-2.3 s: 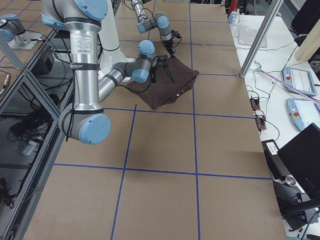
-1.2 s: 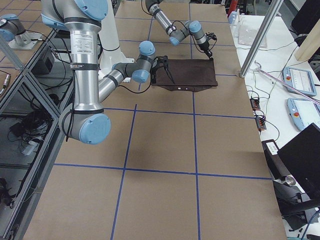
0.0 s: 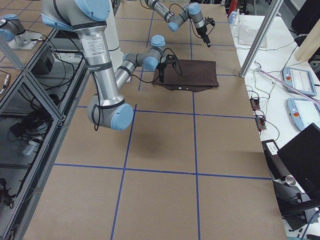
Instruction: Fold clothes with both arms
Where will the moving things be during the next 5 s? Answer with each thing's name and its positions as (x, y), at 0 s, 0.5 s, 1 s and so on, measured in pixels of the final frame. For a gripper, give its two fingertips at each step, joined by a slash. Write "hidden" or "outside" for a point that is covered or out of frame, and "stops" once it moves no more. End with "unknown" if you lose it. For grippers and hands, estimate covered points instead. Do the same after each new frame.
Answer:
robot's left gripper: (206, 43)/(210, 48) (189, 36)/(192, 40) (185, 36)/(187, 40) (185, 36)/(187, 40) (185, 36)/(187, 41) stops
robot's right gripper: (162, 72)/(162, 82) (165, 75)/(165, 83) (162, 78)/(161, 85) (157, 80)/(157, 87) (157, 81)/(156, 87) (156, 82)/(156, 88) (158, 84)/(157, 90) (162, 87)/(162, 93) (169, 81)/(169, 88) (181, 79)/(181, 85) (182, 82)/(183, 88)

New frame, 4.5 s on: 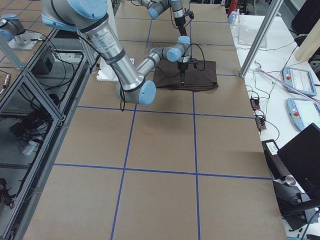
robot's left gripper: (183, 38)/(185, 42) (183, 38)/(185, 42) (183, 38)/(185, 42) (183, 38)/(185, 42) (173, 43)/(176, 47) (158, 51)/(162, 55) (155, 56)/(160, 60) (156, 56)/(161, 61) (156, 57)/(161, 61) (157, 58)/(160, 61) (158, 59)/(158, 60)
robot's right gripper: (181, 79)/(181, 85) (182, 82)/(183, 88) (183, 86)/(183, 93) (186, 87)/(187, 95) (181, 72)/(182, 81) (175, 63)/(174, 73) stops

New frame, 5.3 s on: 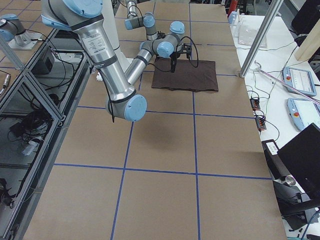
robot's right gripper: (173, 62)/(172, 72) (167, 63)/(163, 71) (161, 70)/(154, 78) (158, 76)/(150, 82) (159, 77)/(151, 83) (158, 79)/(150, 85) (157, 80)/(149, 85) (157, 80)/(149, 85) (156, 80)/(151, 84) (157, 80)/(152, 84) (155, 81)/(154, 82)

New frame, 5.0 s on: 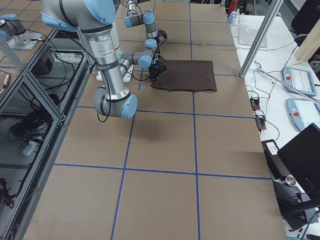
dark brown shirt: (183, 74) (182, 74) (178, 74) (171, 72) (173, 72) (177, 72) (179, 72) (180, 72) (184, 73) stops
robot's left gripper: (158, 57)/(158, 57) (158, 57)/(158, 57) (151, 54)/(151, 54) (142, 48)/(142, 49) (154, 47)/(154, 47) (170, 46)/(170, 46) (173, 48)/(173, 48) (187, 48)/(188, 49) (203, 43)/(208, 46) (202, 39)/(206, 42) (201, 18)/(203, 21)
robot's right gripper: (155, 81)/(154, 82) (155, 78)/(155, 79) (150, 73)/(150, 74) (145, 69)/(144, 69) (157, 67)/(156, 68) (172, 68)/(172, 68) (180, 70)/(179, 70) (191, 72)/(190, 72) (212, 74)/(208, 79) (222, 76)/(217, 85) (226, 101)/(226, 113)

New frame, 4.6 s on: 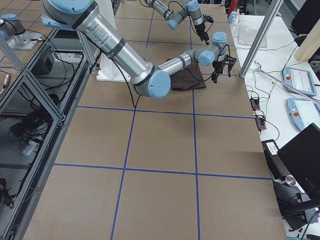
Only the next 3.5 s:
robot's left gripper: (202, 34)/(206, 38) (200, 11)/(201, 15) outside outside outside outside stops
robot's right gripper: (224, 81)/(220, 90) (224, 109)/(226, 121) (209, 141)/(215, 157) (182, 154)/(186, 173) (175, 155)/(177, 174) (174, 155)/(174, 173) stops

